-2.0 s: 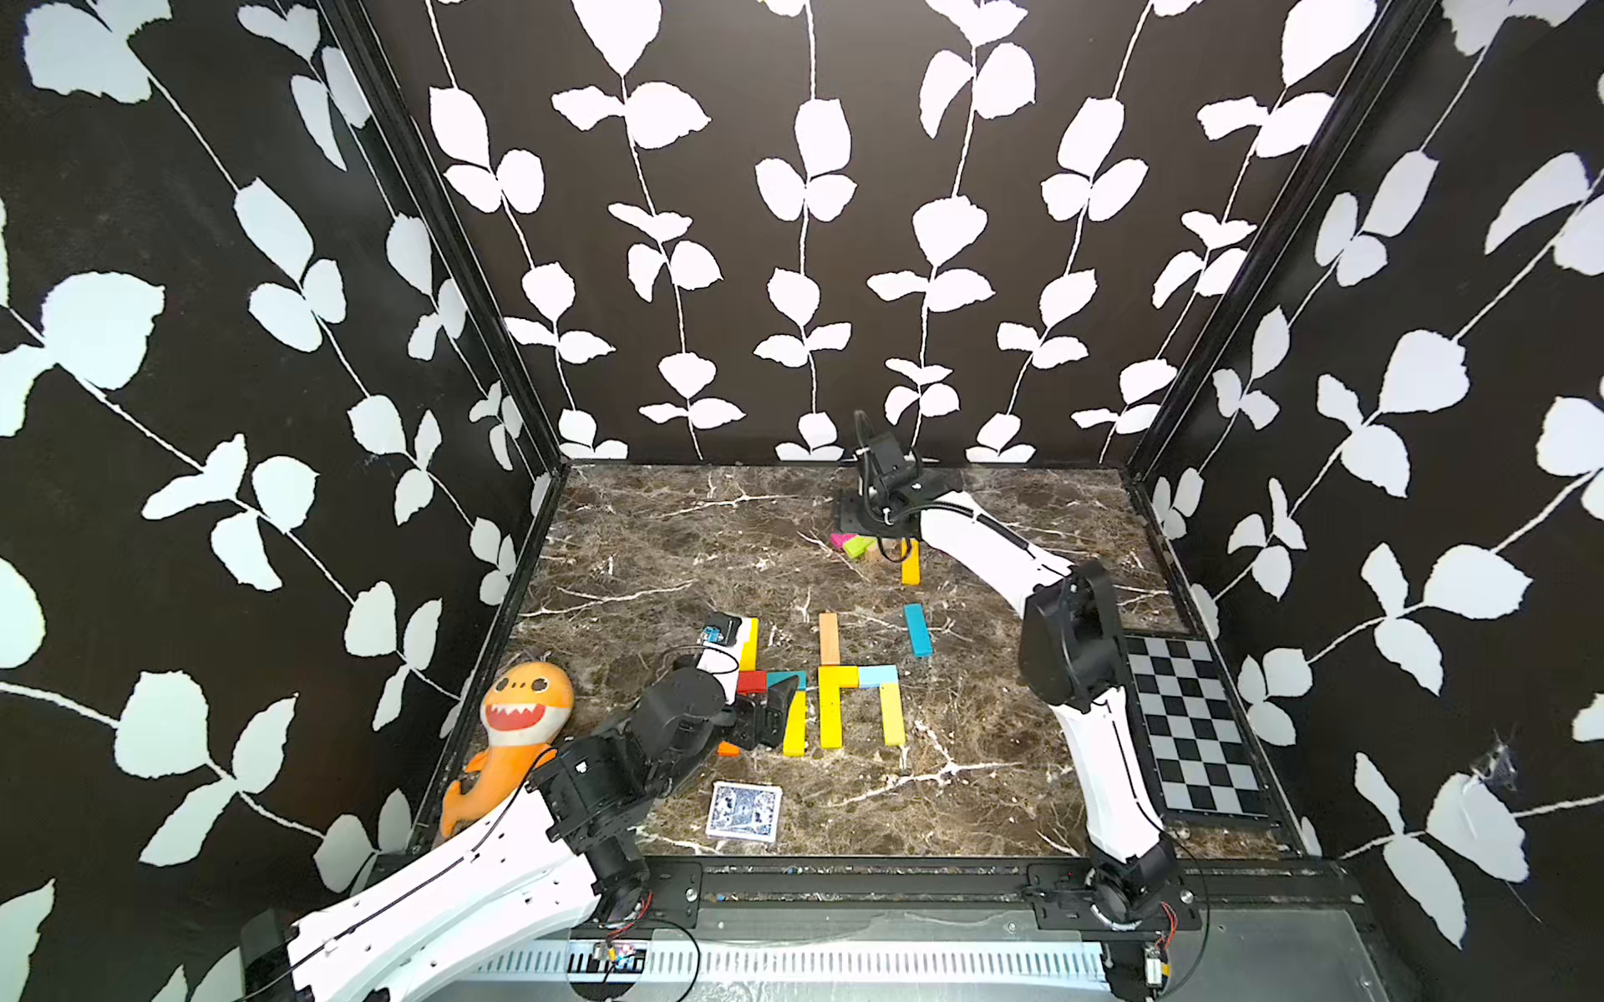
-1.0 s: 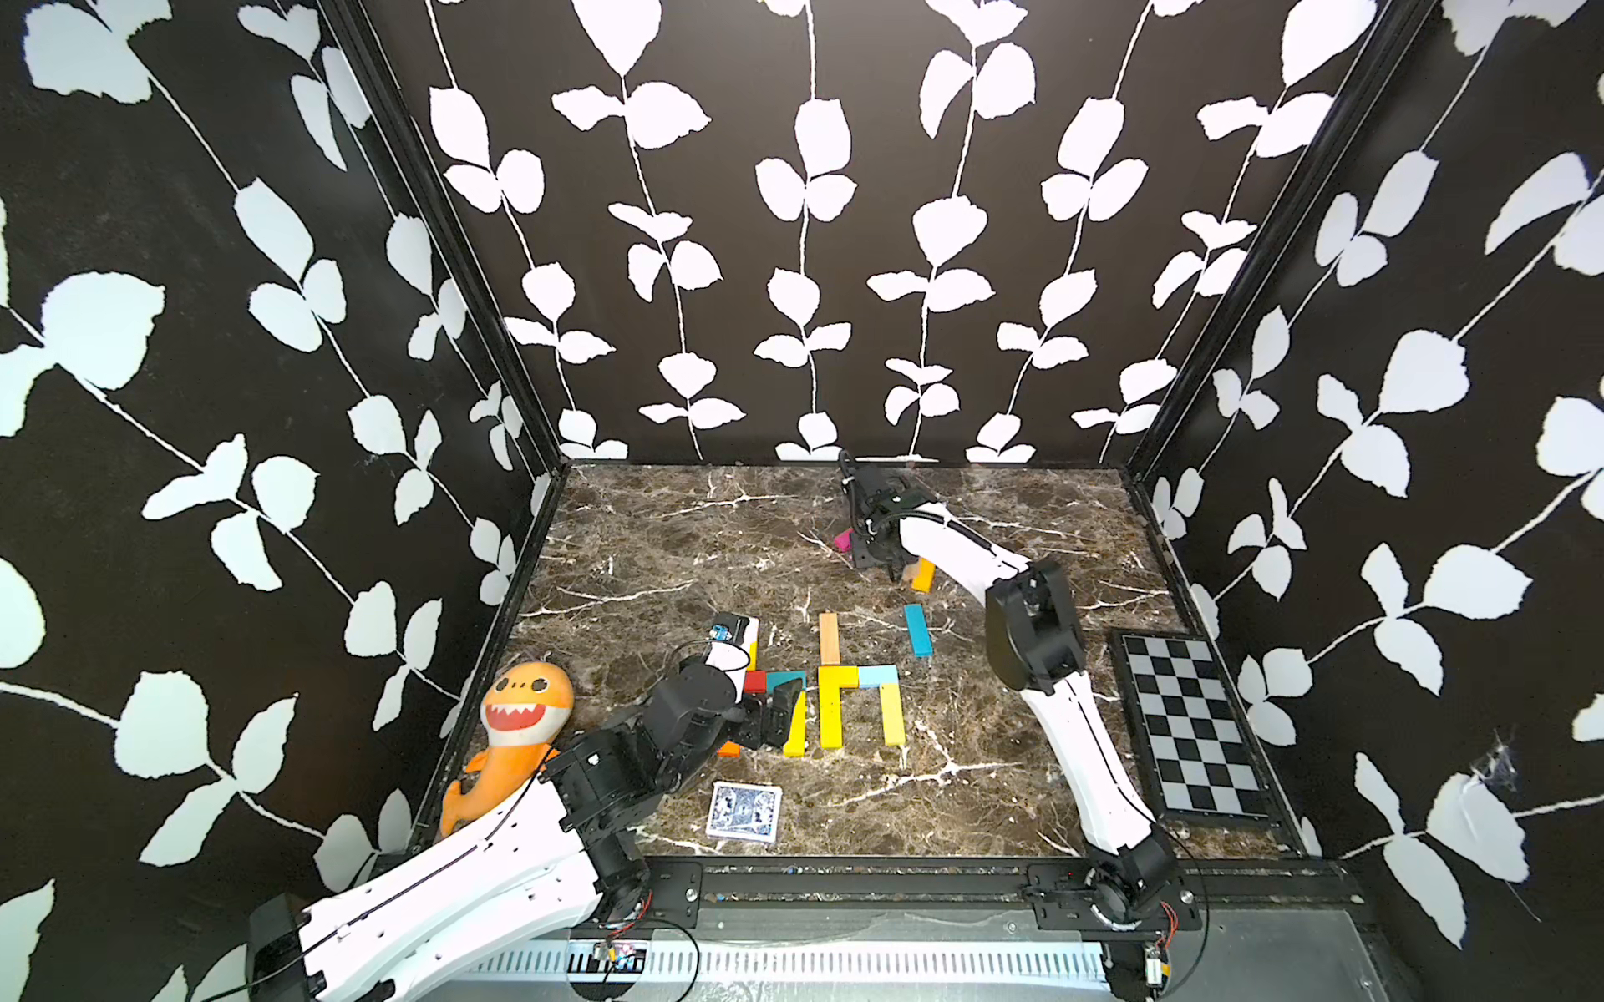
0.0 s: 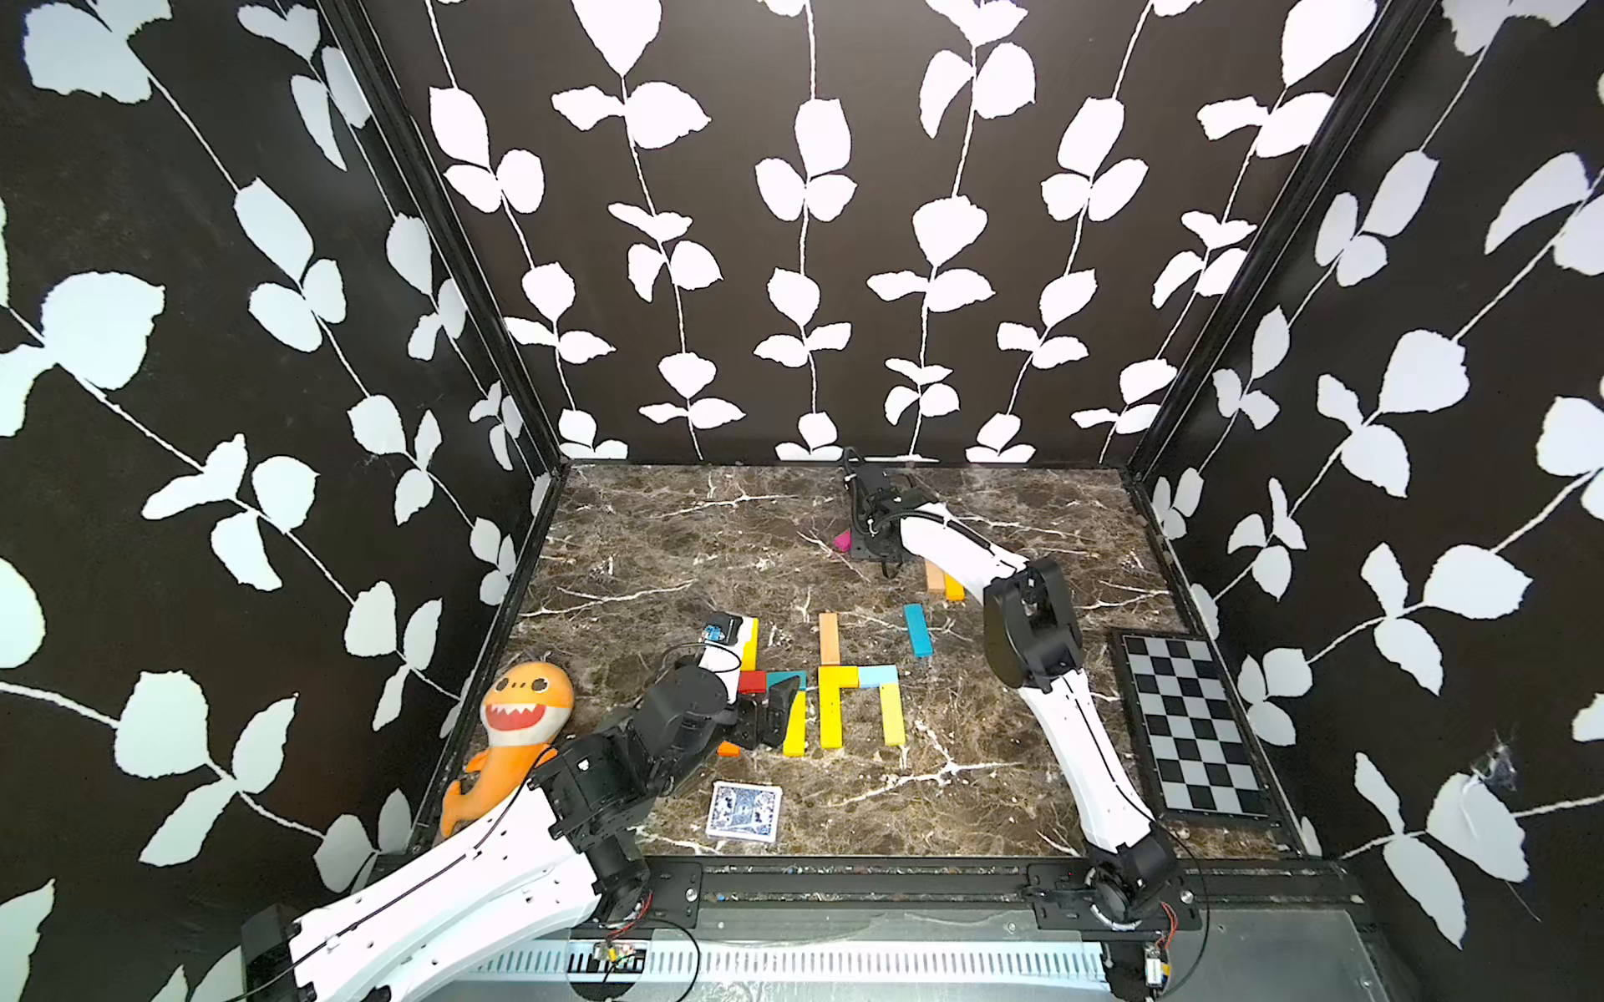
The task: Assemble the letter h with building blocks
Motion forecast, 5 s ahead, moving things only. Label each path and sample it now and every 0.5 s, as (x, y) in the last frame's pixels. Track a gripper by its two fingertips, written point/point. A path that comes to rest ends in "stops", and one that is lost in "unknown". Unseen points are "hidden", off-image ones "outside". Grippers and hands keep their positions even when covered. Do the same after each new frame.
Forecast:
lime green block: hidden hidden hidden hidden hidden hidden hidden hidden (949, 706) (945, 679) (940, 671)
robot's right gripper: (859, 550)/(887, 553) (877, 557)/(890, 557) (919, 637)/(933, 637) (922, 721)/(937, 719) (932, 739)/(969, 735) (931, 705)/(986, 713) (924, 704)/(974, 725) (931, 702)/(967, 718) (928, 701)/(961, 705) (918, 673)/(951, 672) (916, 669)/(948, 668)

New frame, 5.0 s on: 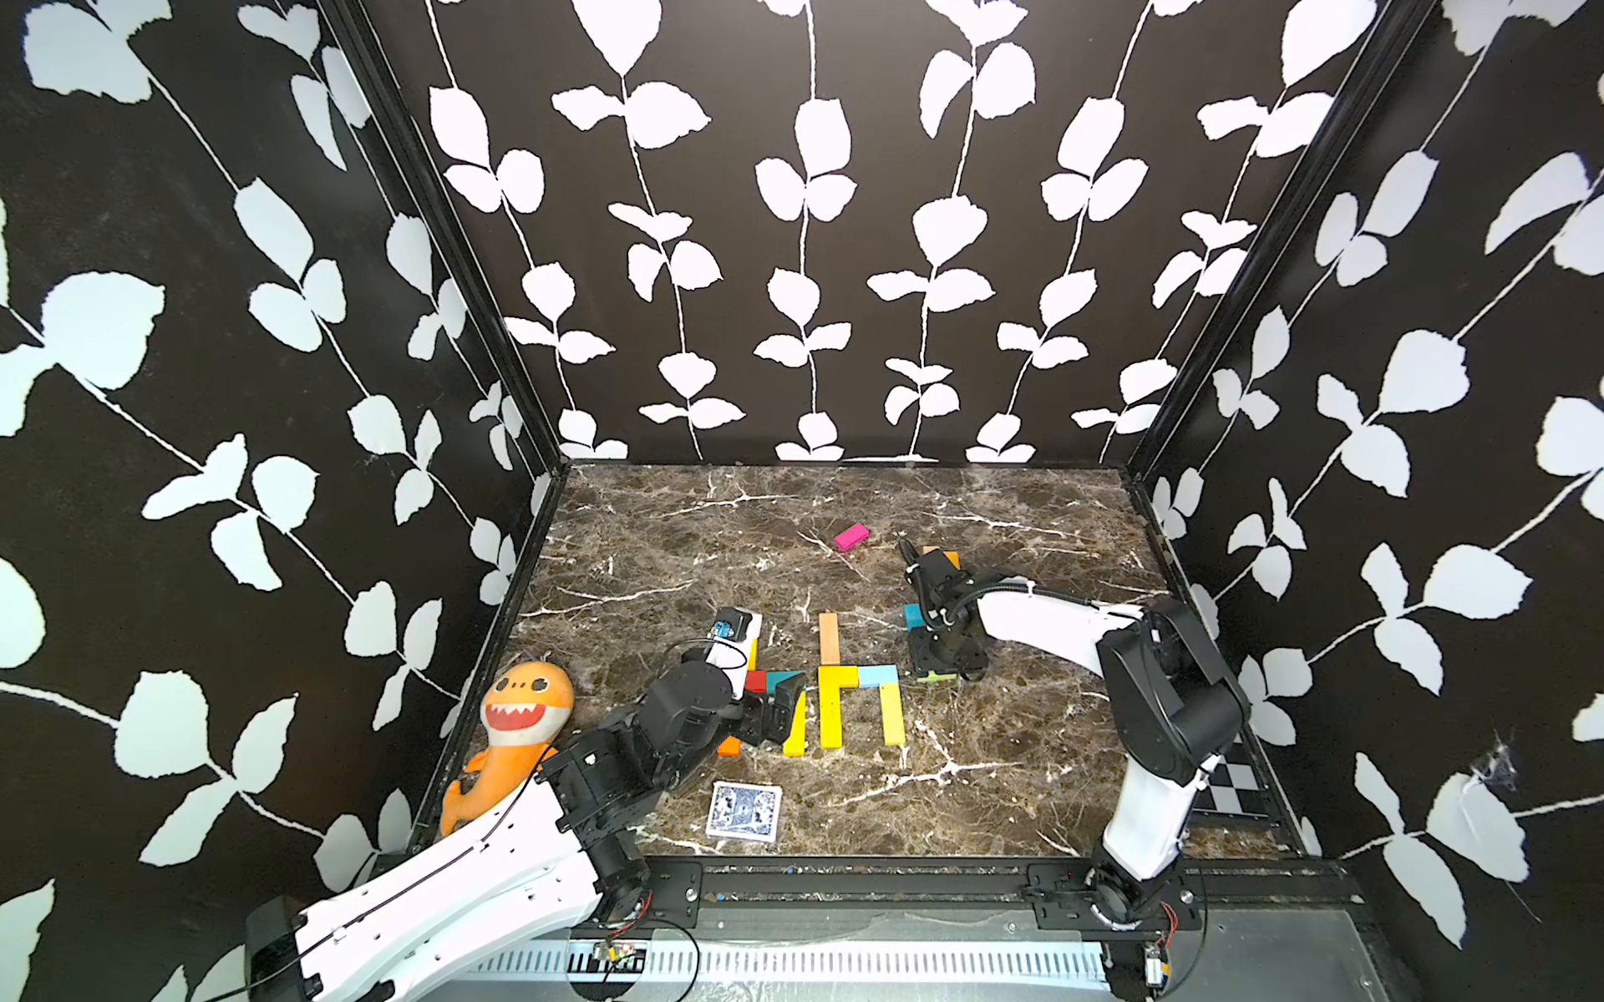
robot's right gripper: (916, 669)/(948, 668) (917, 664)/(949, 663) (913, 664)/(953, 663) (893, 618)/(935, 618) (833, 551)/(872, 552) (823, 537)/(866, 531) (828, 542)/(864, 537) (851, 537)/(881, 536) (868, 559)/(899, 561) stops

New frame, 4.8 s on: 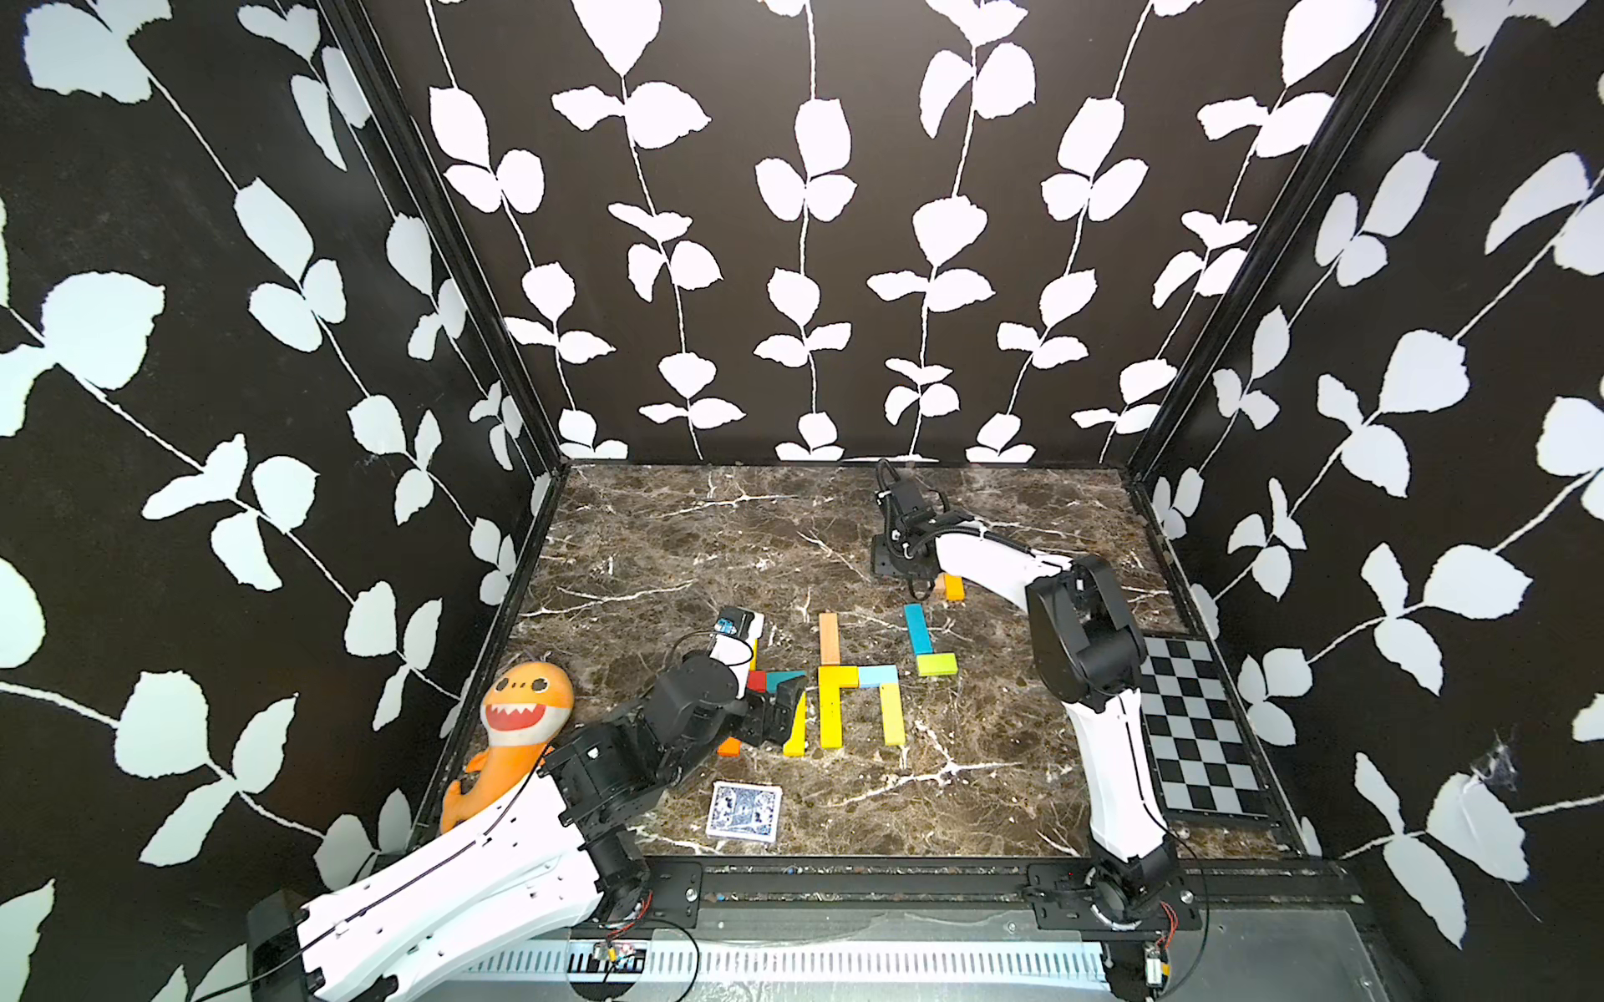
robot's right gripper: (876, 561)/(907, 565) (885, 569)/(918, 575) (937, 623)/(973, 631) (965, 649)/(1001, 661) (967, 651)/(1002, 664) (963, 650)/(1006, 666) (972, 623)/(1017, 642) (968, 640)/(1008, 659) (965, 640)/(1005, 655) (954, 646)/(994, 658) (949, 642)/(990, 653)

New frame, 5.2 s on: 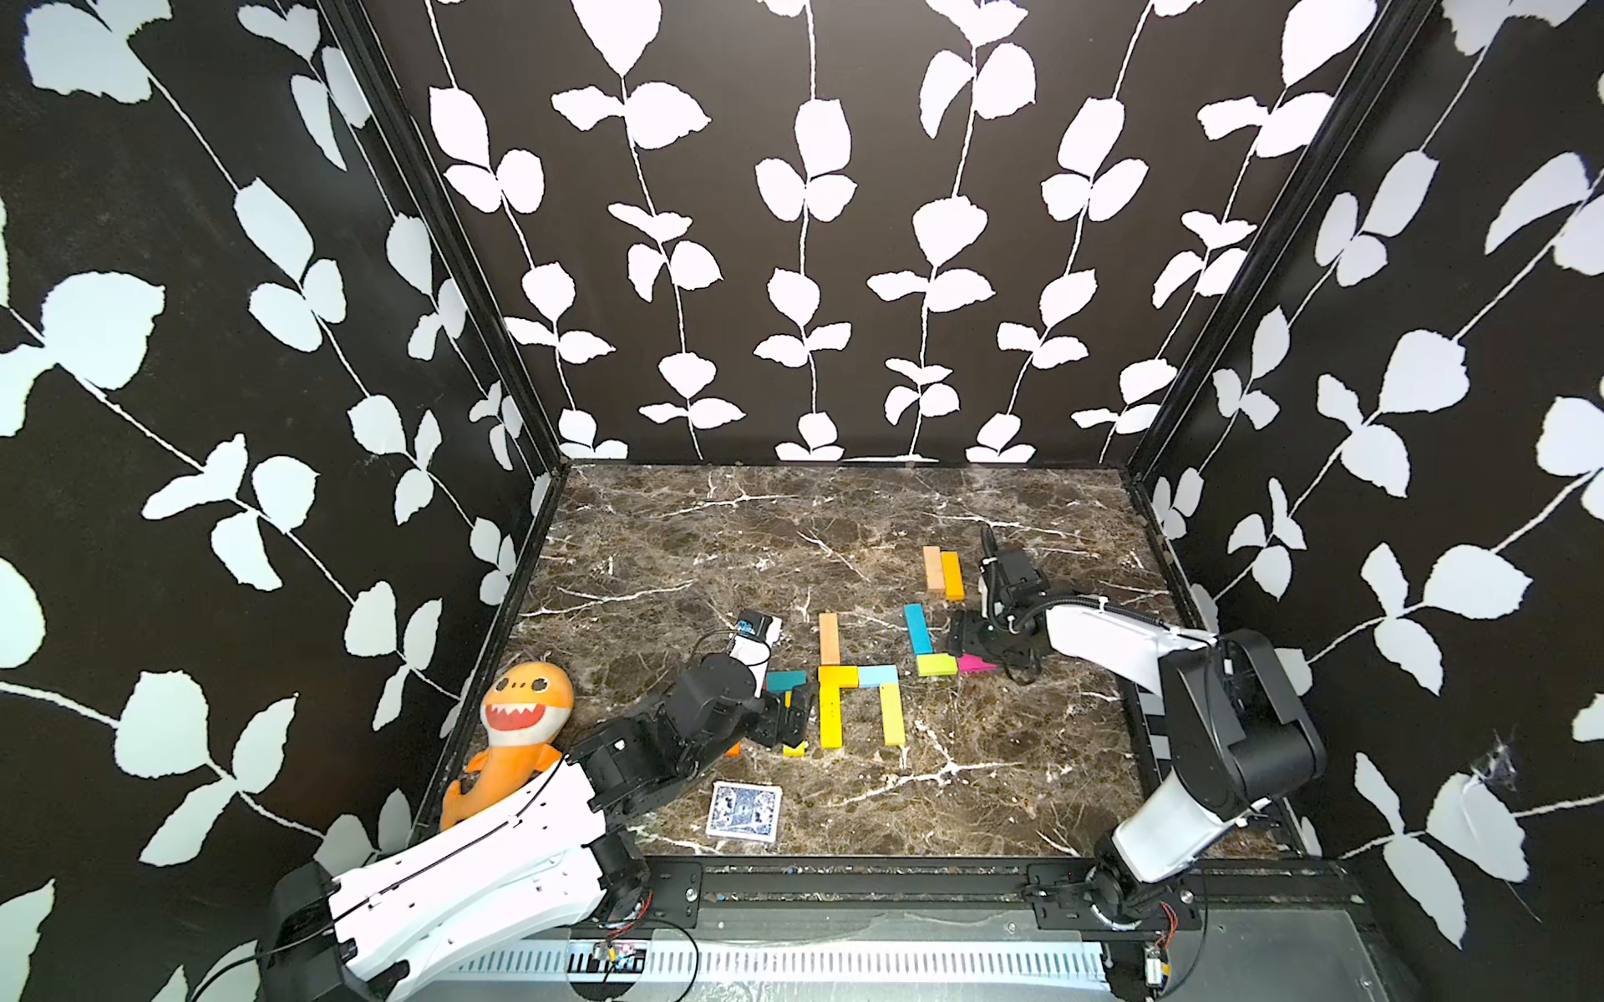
robot's right gripper: (945, 643)/(986, 654) (943, 643)/(984, 655) (911, 601)/(953, 608) (891, 626)/(931, 634) (885, 631)/(924, 638) (884, 632)/(923, 640) (891, 616)/(933, 625) (895, 577)/(933, 586) (903, 591)/(941, 601) (910, 573)/(943, 579) (912, 570)/(928, 570)

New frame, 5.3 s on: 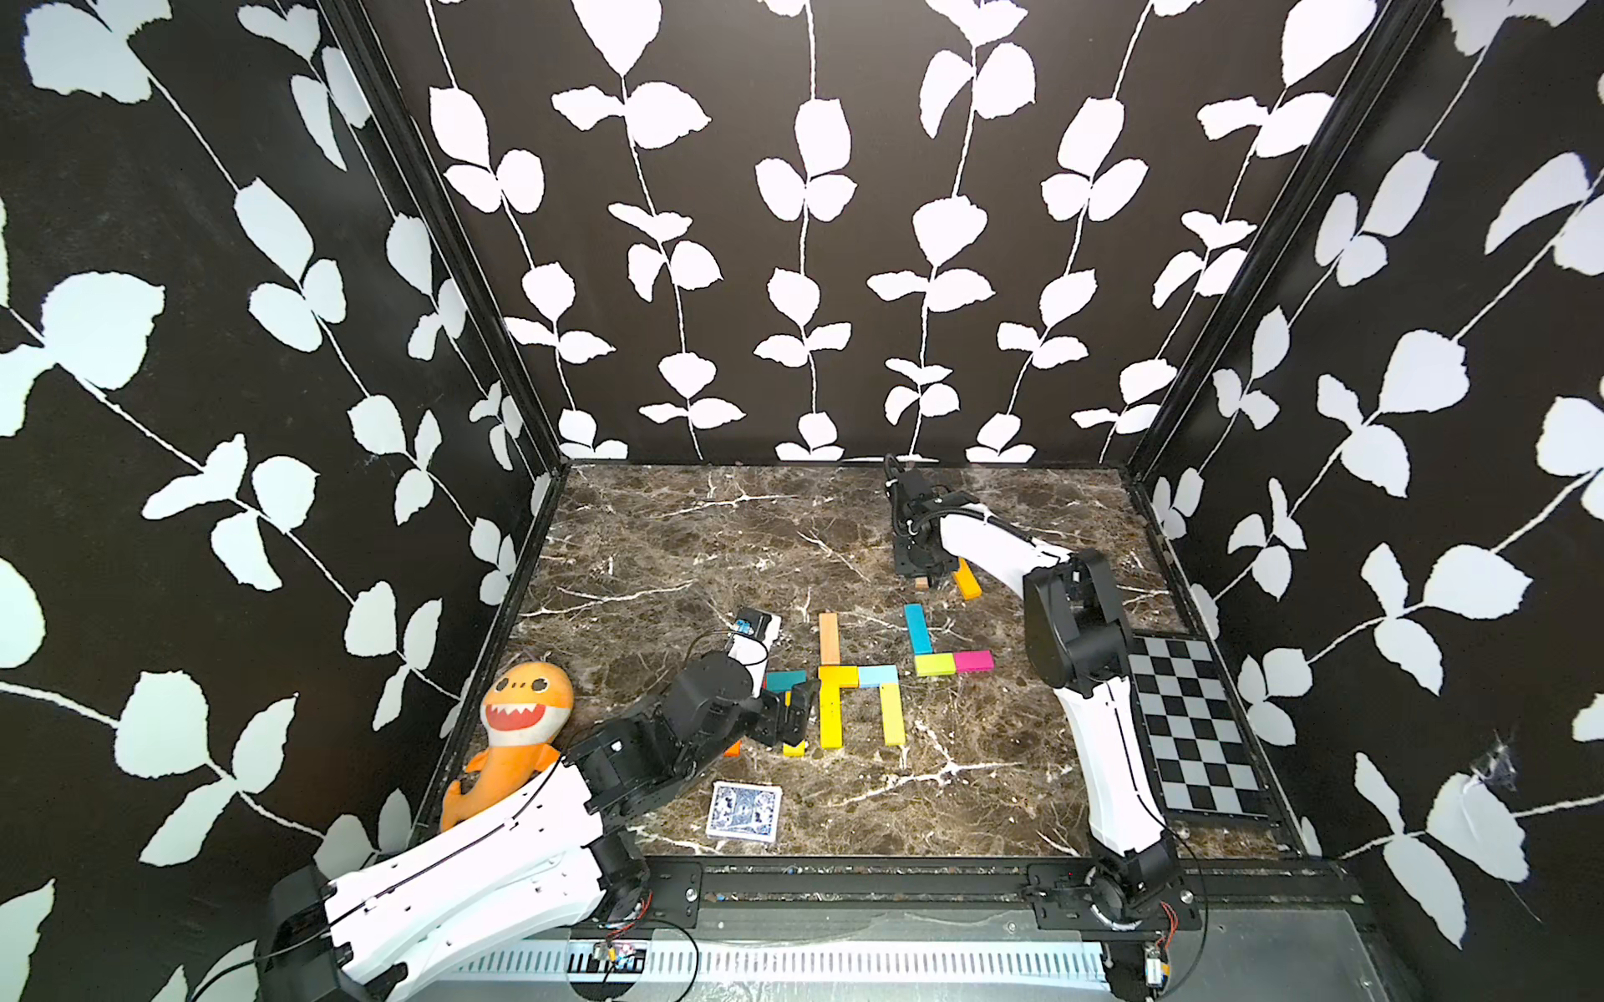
natural wood long block: (920, 566) hidden hidden hidden hidden hidden hidden (930, 704) stops
robot's right gripper: (912, 568)/(926, 568) (928, 596)/(943, 597) (931, 724)/(946, 724) (915, 728)/(931, 729) (922, 715)/(938, 716) (922, 714)/(937, 715) (920, 710)/(935, 711) (917, 709)/(937, 711) (913, 710)/(943, 712) (916, 703)/(945, 705) (922, 637)/(962, 644)

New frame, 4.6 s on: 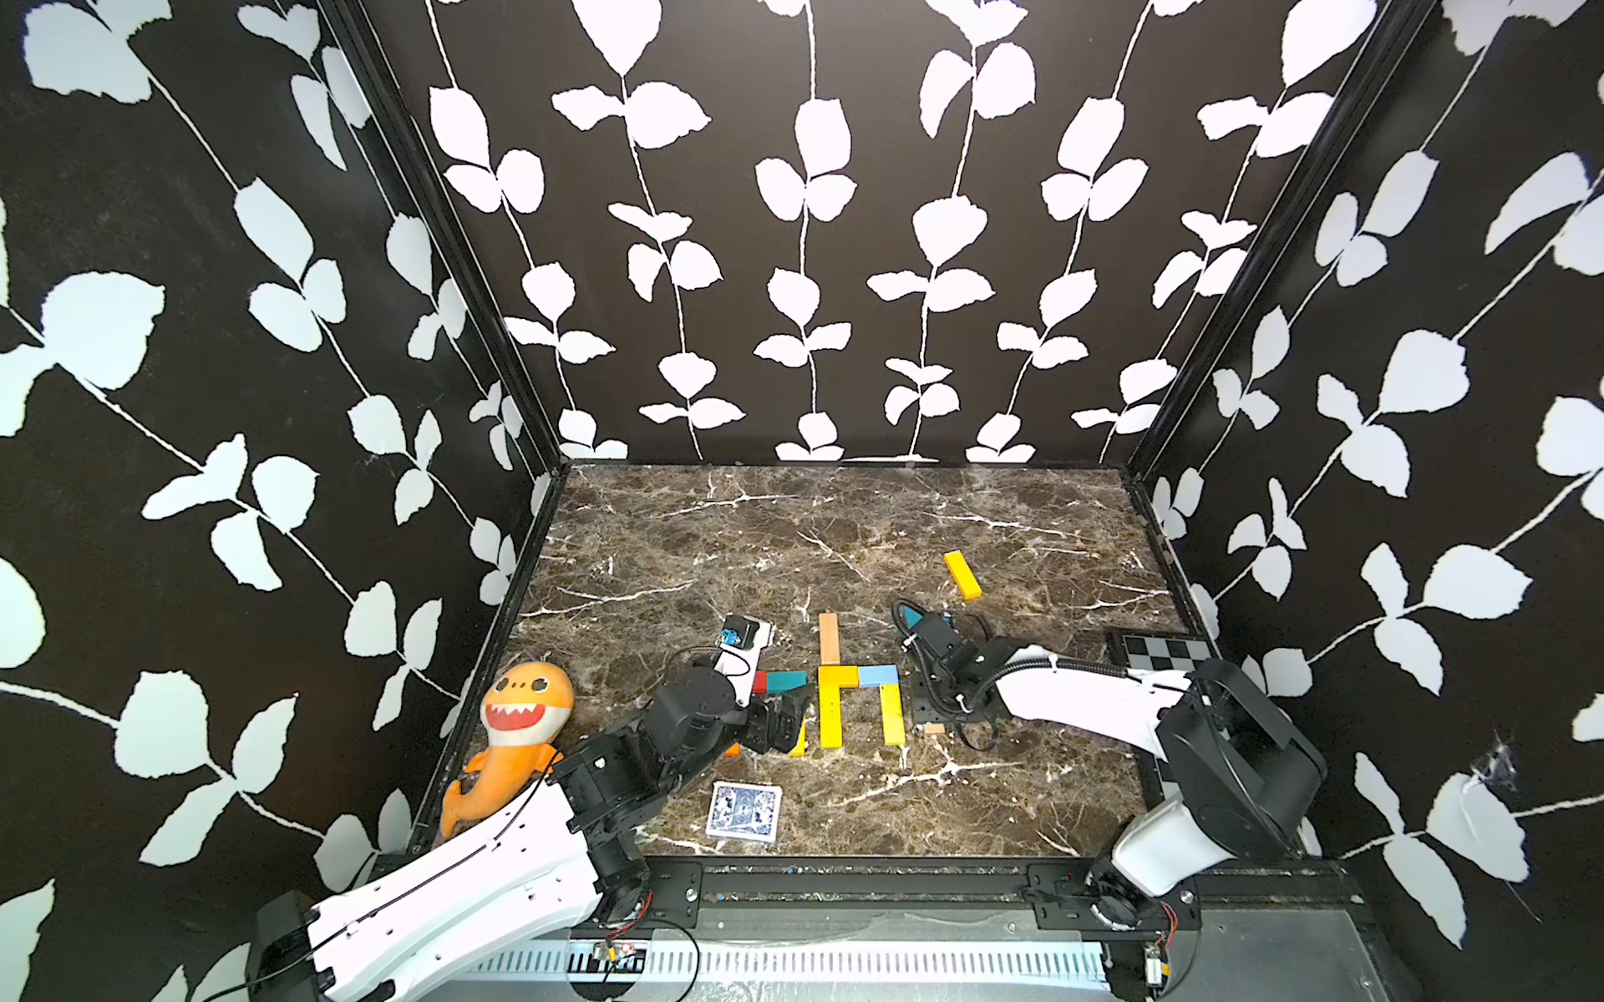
orange-yellow long block: (962, 576) (962, 576) (962, 576) (962, 576) (963, 577) (964, 581) (963, 603) (981, 664) (993, 714) stops
robot's right gripper: (915, 703)/(945, 704) (927, 623)/(968, 632) (932, 576)/(967, 585) (942, 568)/(974, 572) (955, 577)/(968, 578) (954, 572)/(968, 574) (948, 600)/(962, 602) (971, 654)/(986, 656) (981, 715)/(996, 718) stops

